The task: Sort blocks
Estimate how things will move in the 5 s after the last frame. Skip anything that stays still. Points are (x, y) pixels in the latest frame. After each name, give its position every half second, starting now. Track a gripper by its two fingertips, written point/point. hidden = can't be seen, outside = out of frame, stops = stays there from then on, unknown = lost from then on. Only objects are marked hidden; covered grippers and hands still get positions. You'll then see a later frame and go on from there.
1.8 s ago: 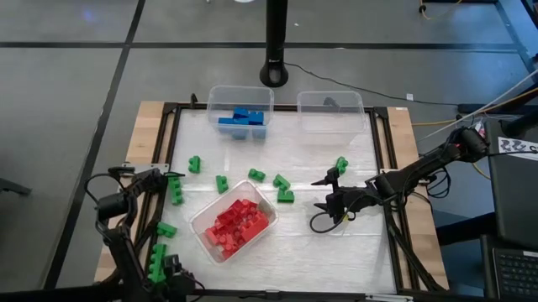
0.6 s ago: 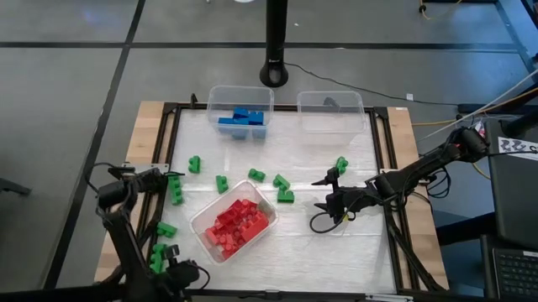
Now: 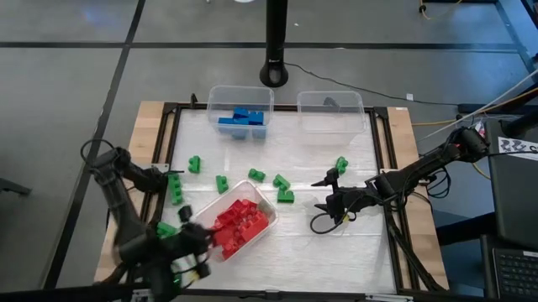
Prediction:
robot's left gripper: (222, 232)/(222, 232) (239, 196)/(239, 197) (238, 189)/(242, 196) (231, 192)/(237, 205) (248, 187)/(254, 201) (259, 181)/(265, 194) (252, 192)/(257, 206) (243, 197)/(249, 211) (236, 205)/(241, 219) (224, 205)/(231, 218) (223, 197)/(231, 208)
robot's right gripper: (314, 205)/(311, 186) (314, 206)/(311, 186) (314, 204)/(311, 185) (313, 201)/(311, 182) (297, 201)/(295, 179) (267, 202)/(265, 180) (256, 212)/(251, 190) (252, 216)/(247, 193) (270, 206)/(264, 185) (303, 198)/(299, 178) (292, 207)/(290, 188)

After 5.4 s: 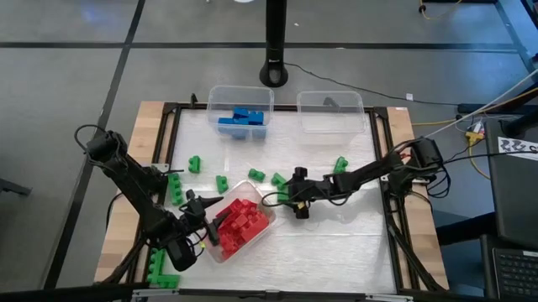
green block: (286, 196) (286, 196) (286, 196) (285, 198) (286, 195) (294, 182) (309, 148) (322, 115) (316, 120) stops
robot's right gripper: (285, 205)/(285, 187) (285, 206)/(284, 187) (288, 206)/(288, 187) (285, 205)/(285, 190) (286, 201)/(285, 192) (292, 191)/(292, 182) (308, 150)/(310, 139) (323, 117)/(328, 105) (312, 136)/(316, 117) (297, 181)/(296, 161) (278, 192)/(280, 173)

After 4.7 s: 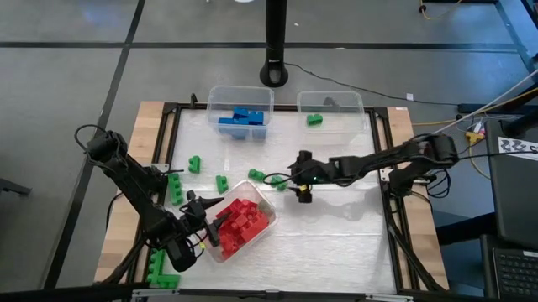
green block: (279, 182) (279, 182) (279, 183) (297, 156) (315, 130) (332, 111) (325, 122) (320, 128) stops
robot's right gripper: (288, 187)/(288, 168) (276, 191)/(279, 174) (276, 191)/(278, 178) (278, 187)/(279, 177) (299, 156)/(302, 144) (327, 118)/(334, 106) (335, 124)/(340, 111) (345, 159)/(348, 143) (345, 174)/(344, 156) (341, 174)/(338, 159) (333, 180)/(327, 165)

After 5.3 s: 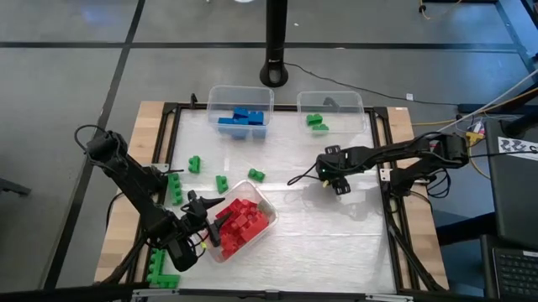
robot's left gripper: (226, 199)/(233, 211) (226, 199)/(233, 212) (226, 199)/(233, 211) (226, 199)/(233, 211) (226, 200)/(234, 212) (227, 199)/(234, 210) (227, 199)/(235, 211) (228, 203)/(235, 214) (228, 208)/(235, 219) (226, 212)/(232, 224) (226, 212)/(232, 224)
robot's right gripper: (332, 182)/(328, 166) (333, 181)/(331, 173) (331, 177)/(330, 170) (316, 133)/(317, 125) (312, 122)/(312, 112) (308, 141)/(305, 122) (288, 196)/(282, 177) (278, 214)/(273, 196) (269, 215)/(266, 196) (261, 217)/(258, 198) (263, 217)/(263, 199)

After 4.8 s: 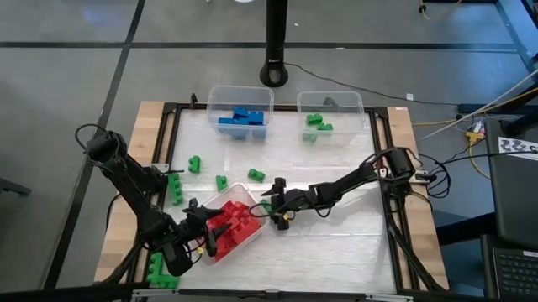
green block: (266, 207) (267, 207) (271, 200) (290, 169) (312, 133) hidden hidden (332, 119) stops
robot's right gripper: (262, 215)/(261, 196) (264, 214)/(264, 199) (266, 208)/(266, 201) (283, 183)/(283, 176) (308, 139)/(310, 131) (323, 115)/(326, 108) (322, 120)/(328, 104) (297, 155)/(297, 133) (268, 178)/(269, 159) (257, 182)/(261, 164) (252, 181)/(255, 168)

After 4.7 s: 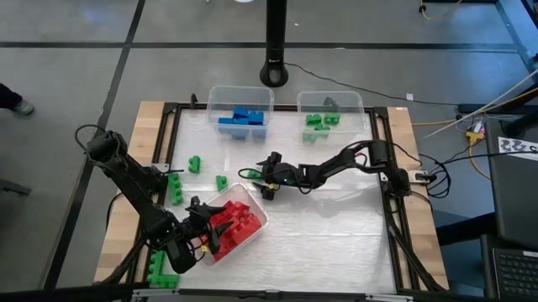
clear container of red blocks: (226, 225) (226, 225) (226, 225) (226, 225) (226, 225) (226, 225) (227, 220) (235, 213) (247, 207) stops
green block: (256, 175) (262, 169) (267, 162) (271, 159) hidden (319, 135) stops
robot's left gripper: (228, 209)/(234, 221) (228, 209)/(234, 221) (228, 210)/(234, 222) (229, 205)/(236, 217) (232, 192)/(239, 205) (226, 189)/(232, 202) (240, 196)/(246, 209) (258, 186)/(264, 198) (264, 182)/(269, 195) (223, 202)/(225, 218) (204, 207)/(208, 224)
robot's right gripper: (253, 182)/(257, 165) (253, 179)/(254, 171) (257, 174)/(258, 167) (280, 147)/(281, 138) (321, 104)/(325, 95) (325, 113)/(331, 95) (316, 129)/(319, 109) (312, 141)/(313, 121) (314, 142)/(314, 122) (315, 146)/(315, 127) (316, 151)/(317, 132)

